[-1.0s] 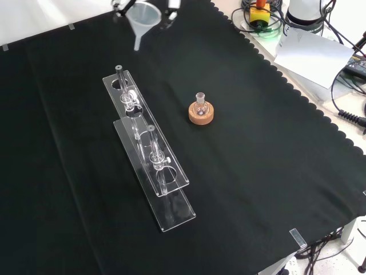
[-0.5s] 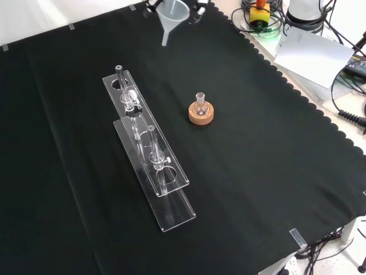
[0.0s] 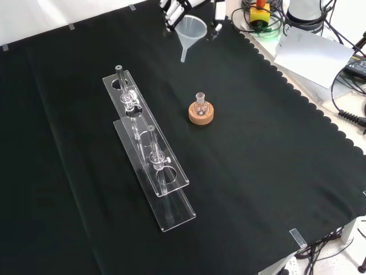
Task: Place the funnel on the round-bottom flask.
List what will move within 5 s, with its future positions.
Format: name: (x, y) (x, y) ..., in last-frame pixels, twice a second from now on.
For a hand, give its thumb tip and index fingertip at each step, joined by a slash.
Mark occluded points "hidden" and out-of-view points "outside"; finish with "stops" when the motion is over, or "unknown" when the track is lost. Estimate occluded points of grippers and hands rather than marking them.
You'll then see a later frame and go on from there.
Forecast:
translucent plastic funnel: (190, 32) (194, 54) (198, 64) (202, 66) (204, 68) (202, 70) (201, 73) (202, 74) (202, 76) stops
white five-fingered robot hand: (210, 37)/(166, 33) (214, 57)/(173, 58) (217, 65)/(178, 66) (221, 68)/(182, 70) (222, 70)/(184, 73) (221, 72)/(183, 75) (220, 74)/(182, 77) (221, 76)/(183, 79) (221, 77)/(183, 81) stops

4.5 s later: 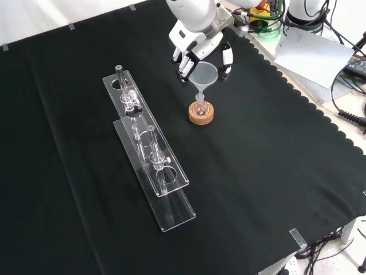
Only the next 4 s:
translucent plastic funnel: (203, 77) (203, 78) (202, 79) (203, 82) (202, 83) stops
white five-fingered robot hand: (222, 78)/(184, 82) (221, 79)/(183, 83) (220, 80)/(183, 84) (222, 83)/(184, 88) (221, 84)/(183, 88) (220, 85)/(182, 89) (221, 85)/(183, 89) (220, 85)/(180, 89) (220, 85)/(178, 89)

